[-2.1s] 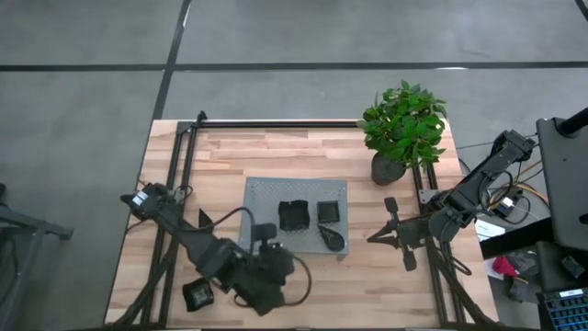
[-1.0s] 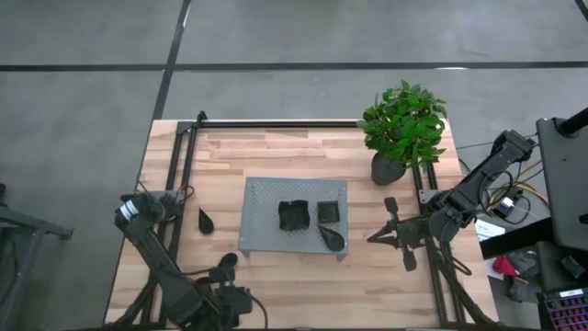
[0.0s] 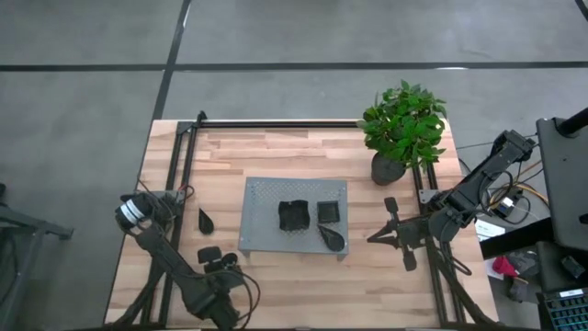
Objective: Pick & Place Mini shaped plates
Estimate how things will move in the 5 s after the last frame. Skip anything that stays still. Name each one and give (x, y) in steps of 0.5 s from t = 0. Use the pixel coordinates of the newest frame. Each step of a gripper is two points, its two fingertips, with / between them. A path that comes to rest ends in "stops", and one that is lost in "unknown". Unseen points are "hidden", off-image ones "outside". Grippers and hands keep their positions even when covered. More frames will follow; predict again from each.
black teardrop plate: (226, 263) (226, 263) (227, 263) (226, 266) (230, 269) (252, 271) (274, 274) (294, 269) (315, 260) (330, 250) (334, 244)
robot's left gripper: (224, 275)/(226, 284) (231, 272)/(234, 280) (230, 269)/(232, 278) (229, 270)/(230, 274) (230, 286)/(230, 286) (241, 303)/(241, 303) (268, 288)/(268, 288) (291, 269)/(291, 269) (313, 259)/(313, 259) (326, 245)/(326, 245) (333, 239)/(333, 239)

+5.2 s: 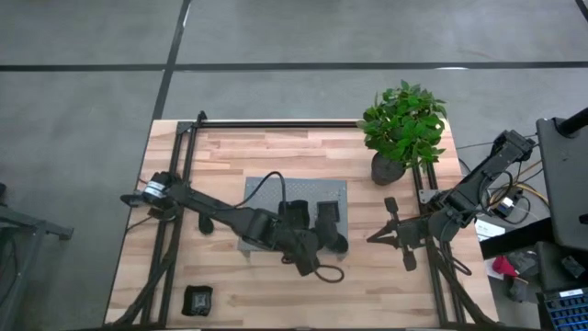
robot's left gripper: (333, 240)/(333, 240) (333, 242)/(333, 242) (334, 241)/(332, 242) (334, 234)/(332, 236) (326, 237)/(324, 239) (294, 260)/(292, 263) (250, 256)/(249, 259) (225, 254)/(224, 257) (205, 239)/(205, 242) (205, 235)/(204, 238) (200, 231)/(198, 234)

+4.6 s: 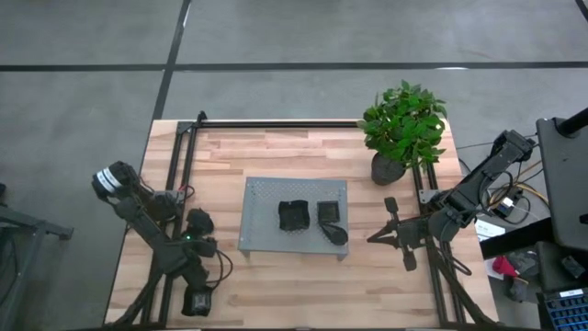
black teardrop plate: (206, 222) (206, 222) (206, 222) (205, 224) (203, 226) (206, 236) (223, 255) (242, 267) (259, 267) (281, 265) (302, 254)
robot's left gripper: (205, 234)/(204, 237) (200, 229)/(198, 231) (201, 231)/(199, 233) (203, 231)/(201, 233) (206, 238)/(206, 238) (204, 247)/(204, 247) (225, 269)/(225, 269) (245, 281)/(245, 281) (260, 280)/(260, 280) (282, 276)/(282, 276) (302, 263)/(302, 263)

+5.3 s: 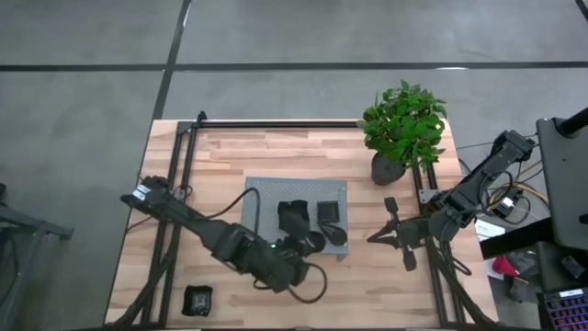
black teardrop plate: (312, 242) (327, 243) (332, 242) (334, 239) stops
robot's left gripper: (315, 249)/(315, 249) (331, 250)/(331, 250) (336, 246)/(336, 246) (338, 246)/(338, 246) (336, 241)/(336, 241) (337, 242)/(336, 245) (337, 240)/(335, 246) (341, 260)/(338, 265) (343, 256)/(343, 257) (341, 254)/(341, 254) (341, 249)/(341, 249)

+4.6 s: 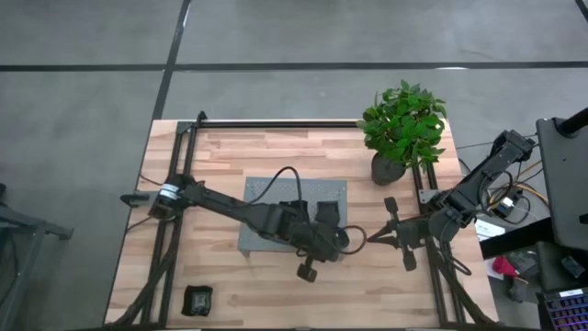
robot's left gripper: (341, 252)/(341, 252) (341, 250)/(341, 250) (342, 244)/(342, 244) (333, 260)/(333, 260) (285, 291)/(285, 291) (243, 311)/(243, 311) (219, 324)/outside (201, 321)/outside (194, 321)/(194, 329) (196, 324)/(196, 325) (199, 325)/(199, 326)

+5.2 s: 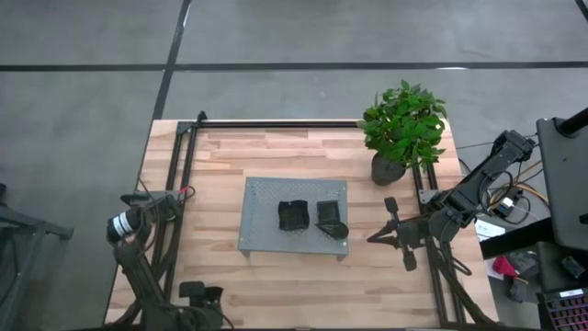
black wavy square plate: (207, 301) (244, 301) (281, 249) (295, 213) (292, 205) (290, 205) (291, 206) (293, 209) (294, 212) stops
robot's left gripper: (203, 324)/(203, 324) (237, 323)/(237, 323) (282, 262)/(282, 262) (294, 223)/(294, 223) (293, 223)/(293, 223) (288, 219)/(288, 219) (293, 221)/(293, 221) (294, 222)/(294, 223) (293, 220)/(294, 225) (292, 218)/(294, 229) (288, 223)/(290, 233)

